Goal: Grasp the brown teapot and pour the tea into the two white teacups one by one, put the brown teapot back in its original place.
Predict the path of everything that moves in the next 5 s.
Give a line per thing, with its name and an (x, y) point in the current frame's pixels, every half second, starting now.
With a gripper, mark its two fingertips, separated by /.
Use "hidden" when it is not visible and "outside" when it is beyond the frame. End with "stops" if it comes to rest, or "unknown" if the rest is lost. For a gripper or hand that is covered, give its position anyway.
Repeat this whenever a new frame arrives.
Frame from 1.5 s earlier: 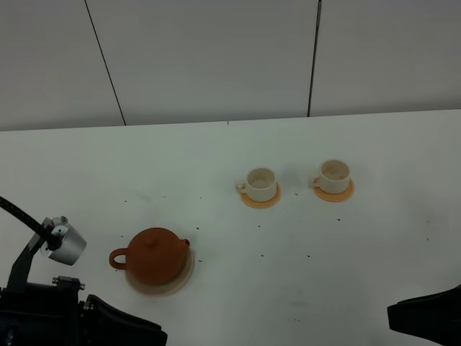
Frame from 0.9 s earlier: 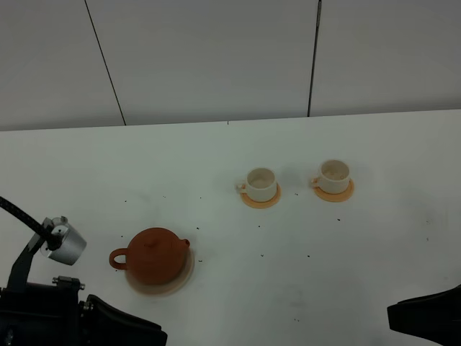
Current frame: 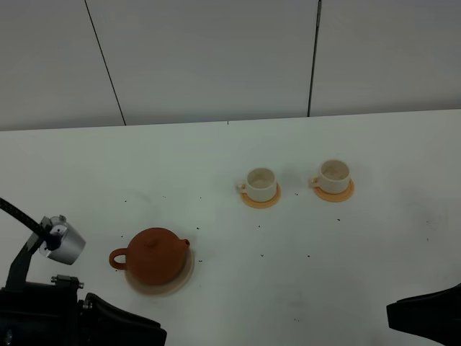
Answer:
left gripper: (166, 337)/(160, 327) (145, 314)/(136, 302) (124, 292)/(113, 277) (118, 286)/(107, 270) (115, 282)/(103, 267) (112, 279)/(100, 264) (110, 274)/(97, 259) (115, 247)/(103, 235) (146, 201)/(137, 193) (171, 188)/(166, 178) (162, 195)/(158, 185)

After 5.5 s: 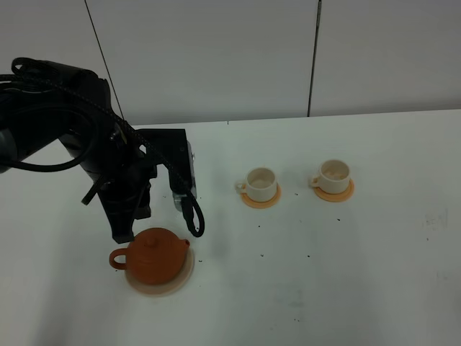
brown teapot: (153, 256) (153, 256) (153, 256) (153, 256) (153, 256) (153, 256) (153, 256) (153, 255) (155, 253) (158, 251) (160, 249)
left gripper: (143, 216)/(143, 205) (120, 229)/(122, 218) (110, 245)/(114, 231) (112, 253)/(116, 239) (117, 255)/(122, 242) (118, 257)/(123, 244) (121, 261)/(124, 249) (122, 262)/(124, 253) (124, 259)/(126, 251) (126, 256)/(128, 249) (128, 254)/(130, 247)

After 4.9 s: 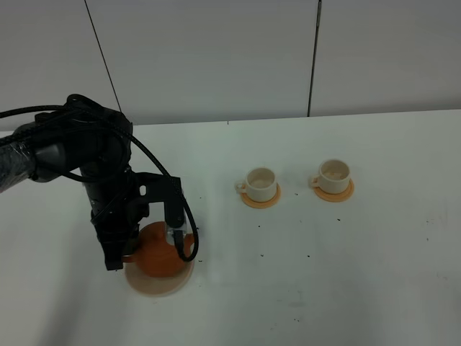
brown teapot: (159, 249) (161, 243) (166, 211) (175, 186) (206, 168) (237, 151) (259, 142) (274, 137) (278, 132) (288, 131) (297, 136)
left gripper: (128, 254)/(130, 247) (129, 248)/(131, 241) (135, 218)/(136, 211) (149, 197)/(148, 189) (181, 177)/(180, 170) (214, 158)/(212, 150) (236, 147)/(234, 140) (250, 141)/(249, 134) (254, 136)/(252, 129) (263, 135)/(261, 128) (271, 138)/(271, 131)

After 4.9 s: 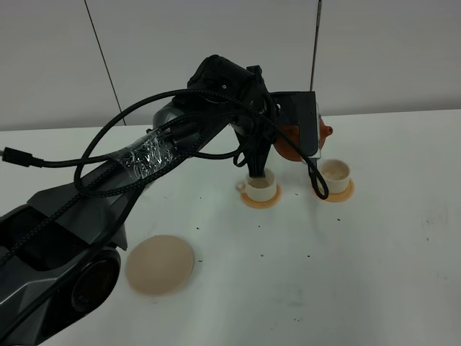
brown teapot: (298, 136) (291, 140) (288, 141) (287, 143) (283, 145) (285, 141) (300, 136) (302, 136) (305, 132) (312, 129) (315, 129)
left gripper: (272, 138)/(272, 130) (267, 141)/(267, 133) (265, 141)/(265, 134) (264, 143)/(264, 136) (260, 145)/(261, 137) (262, 140)/(263, 133) (276, 133)/(277, 126) (280, 131)/(282, 124) (283, 126)/(286, 119) (290, 122)/(293, 115) (294, 120)/(297, 114)

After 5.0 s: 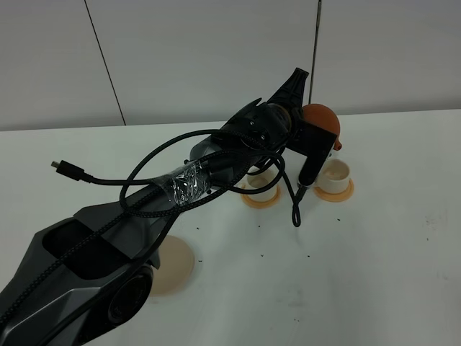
brown teapot: (316, 129) (313, 130) (308, 142) (313, 136) (318, 134) (321, 134) (321, 133) (320, 133) (319, 132) stops
left gripper: (294, 120)/(297, 114) (293, 120)/(296, 113) (289, 131)/(292, 125) (294, 125)/(298, 119) (299, 123)/(303, 117) (303, 122)/(307, 116) (303, 121)/(307, 115) (302, 120)/(306, 115) (301, 119)/(306, 114) stops

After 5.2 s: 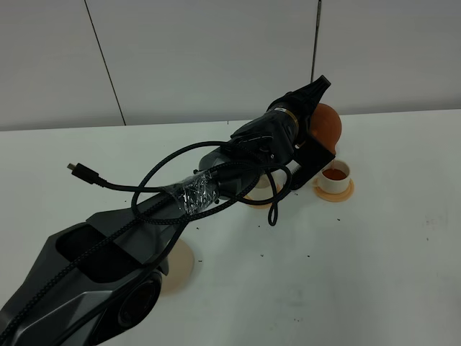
brown teapot: (318, 129) (318, 129) (318, 129) (320, 127) (321, 125) (322, 125) (320, 130) (317, 135) (307, 132) (246, 122) (227, 139)
left gripper: (301, 117)/(306, 111) (301, 117)/(306, 111) (301, 116)/(306, 111) (303, 115)/(308, 109) (305, 113)/(310, 108) (305, 113)/(310, 107) (301, 119)/(305, 113) (296, 126)/(299, 119) (285, 126)/(287, 120) (224, 121)/(226, 113) (207, 135)/(209, 128)

